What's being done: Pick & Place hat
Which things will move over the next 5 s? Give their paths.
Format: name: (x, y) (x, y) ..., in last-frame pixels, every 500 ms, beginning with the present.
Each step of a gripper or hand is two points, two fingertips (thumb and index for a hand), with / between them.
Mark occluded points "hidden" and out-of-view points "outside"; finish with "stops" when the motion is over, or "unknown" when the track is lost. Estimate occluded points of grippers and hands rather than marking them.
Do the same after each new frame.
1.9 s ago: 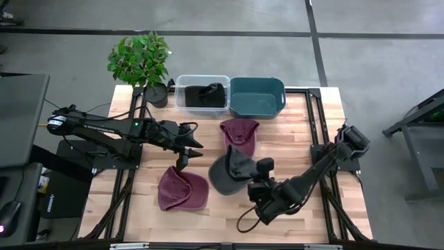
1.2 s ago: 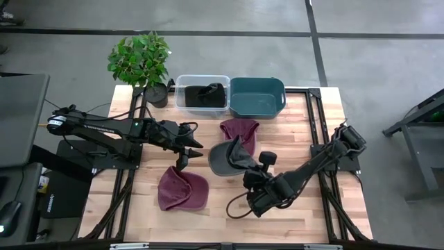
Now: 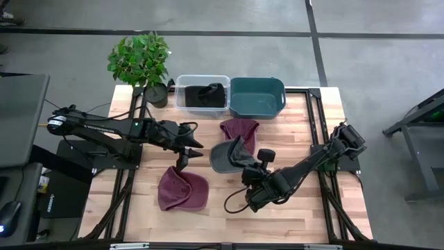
dark grey cap: (232, 156) (231, 156) (229, 152) (226, 148) (222, 146) (219, 141) (214, 137) (211, 136) (209, 137) (208, 125) (207, 110)
robot's left gripper: (203, 148)/(203, 155) (203, 148)/(203, 155) (203, 148)/(203, 155) (203, 143)/(202, 150) (204, 140)/(202, 148) (204, 140)/(202, 148) (203, 136)/(202, 144) (203, 135)/(202, 142) (202, 137)/(202, 137) (201, 128)/(201, 128) (197, 117)/(197, 117)
robot's right gripper: (249, 165)/(249, 165) (248, 165)/(248, 165) (246, 160)/(246, 159) (246, 160)/(246, 160) (242, 155)/(242, 154) (243, 147)/(243, 146) (236, 146)/(236, 146) (229, 147)/(229, 147) (229, 146)/(229, 145) (231, 146)/(234, 136) (243, 137)/(248, 126)

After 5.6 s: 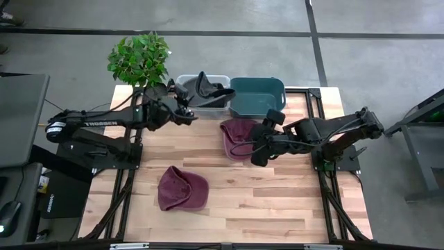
human hand: outside outside outside (128, 249)/(132, 239) (123, 249)/(127, 239) (121, 249)/(124, 240) (118, 249)/(121, 240) outside outside outside outside
robot's left gripper: (193, 95)/(193, 95) (194, 90)/(194, 90) (191, 86)/(191, 86) (191, 86)/(190, 87) (188, 76)/(191, 85) (187, 75)/(190, 85) (189, 76)/(193, 87) (183, 78)/(187, 95) (186, 88)/(188, 105) (188, 89)/(197, 107) (186, 104)/(195, 121)
robot's right gripper: (250, 140)/(254, 129) (250, 142)/(254, 131) (250, 142)/(254, 131) (250, 142)/(254, 131) (250, 142)/(254, 131) (250, 142)/(254, 131) (249, 142)/(254, 131) (249, 141)/(254, 131) (249, 141)/(253, 130) (236, 147)/(239, 136) (224, 137)/(227, 125)

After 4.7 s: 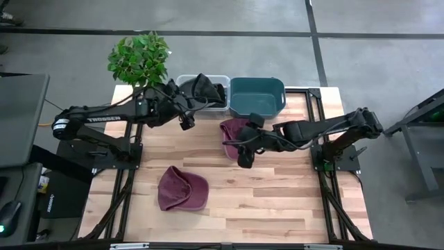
robot's left gripper: (186, 90)/(195, 108) (186, 121)/(194, 135) (173, 127)/(178, 139) (173, 143)/(174, 153) (168, 154)/(168, 166) stops
robot's right gripper: (231, 145)/(234, 134) (220, 131)/(223, 120) (211, 125)/(212, 120) (197, 118)/(197, 118) (194, 115)/(194, 115) (199, 115)/(199, 115) (196, 111)/(196, 111) (195, 109)/(195, 109) (191, 107)/(191, 107) (191, 99)/(191, 99) (187, 102)/(187, 102)

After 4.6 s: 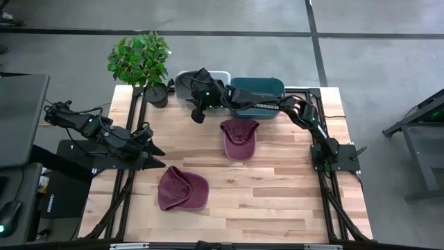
robot's left gripper: (165, 155)/(166, 166) (165, 155)/(166, 166) (165, 155)/(166, 165) (165, 155)/(166, 165) (165, 155)/(167, 165) (166, 155)/(168, 164) (170, 148)/(172, 157) (182, 132)/(188, 142) (193, 106)/(205, 111) (193, 91)/(210, 98) (199, 95)/(215, 102)
robot's right gripper: (191, 100)/(191, 100) (187, 102)/(187, 102) (188, 84)/(188, 84) (193, 93)/(193, 93) (191, 99)/(191, 99) (197, 99)/(197, 99) (200, 86)/(200, 86) (235, 102)/(235, 102) (255, 127)/(255, 127) (258, 143)/(258, 143) (258, 144)/(258, 144)

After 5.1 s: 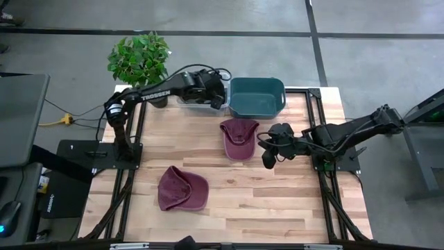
human hand: outside (169, 249)/(163, 243) (176, 249)/(169, 236) (182, 249)/(176, 235) (187, 249)/(180, 231) (195, 247)/(189, 222) (199, 246)/(194, 221) (194, 247)/(189, 222) outside outside outside
robot's left gripper: (197, 94)/(213, 100) (188, 82)/(205, 85) (189, 84)/(206, 88) (196, 94)/(211, 99) (200, 78)/(217, 83) (205, 72)/(221, 80) (208, 80)/(222, 89) (203, 75)/(217, 86) (201, 72)/(216, 83) (204, 99)/(218, 108) (196, 119)/(210, 131)
robot's right gripper: (258, 144)/(258, 144) (257, 144)/(257, 144) (256, 143)/(256, 143) (256, 144)/(256, 144) (256, 144)/(256, 144) (256, 144)/(256, 144) (255, 145)/(255, 145) (255, 145)/(255, 145) (255, 145)/(255, 145) (257, 145)/(257, 145) (281, 139)/(281, 139)

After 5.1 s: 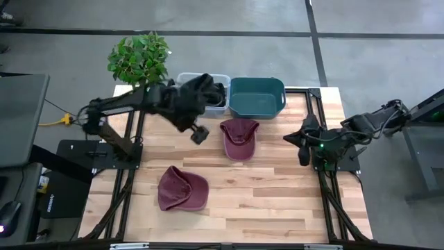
robot's left gripper: (192, 126)/(206, 138) (171, 161)/(187, 167) (156, 173)/(173, 176) (158, 190)/(172, 189) (156, 189)/(168, 186) (159, 188)/(170, 184) (161, 186)/(171, 182) (166, 185)/(177, 180) (168, 187)/(178, 185) (170, 188)/(175, 187) (172, 187)/(173, 187)
robot's right gripper: (283, 139)/(283, 139) (288, 141)/(288, 141) (276, 155)/(276, 155) stops

